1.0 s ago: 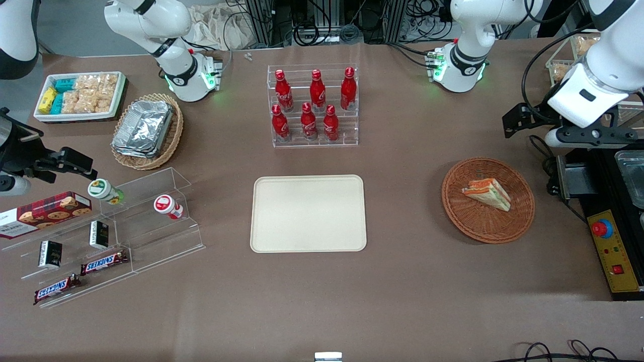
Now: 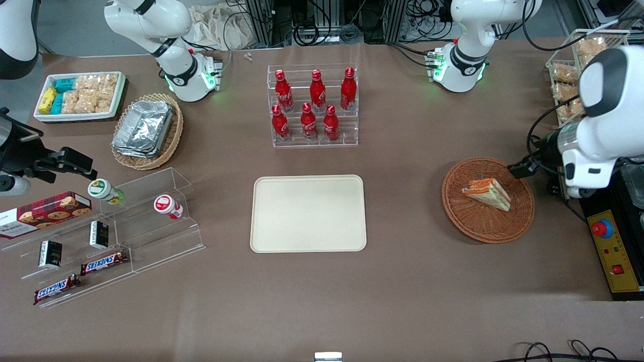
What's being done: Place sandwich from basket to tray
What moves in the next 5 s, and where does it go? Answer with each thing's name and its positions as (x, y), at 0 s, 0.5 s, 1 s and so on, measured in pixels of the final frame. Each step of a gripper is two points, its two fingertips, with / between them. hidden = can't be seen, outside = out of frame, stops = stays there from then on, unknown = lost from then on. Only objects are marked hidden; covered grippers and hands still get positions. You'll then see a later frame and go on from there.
wrapped triangular sandwich: (488, 193) (488, 193) (488, 193) (480, 186) (464, 172) (405, 181) (357, 201) (350, 209) stops
gripper: (511, 171)/(534, 148) (495, 192)/(506, 167) (488, 201)/(495, 176) (486, 196)/(489, 186) (478, 168)/(482, 162) (398, 172)/(404, 170) (350, 190)/(356, 189) (345, 201)/(351, 201) (344, 203)/(366, 202) (371, 197)/(405, 190) (443, 176)/(480, 170)

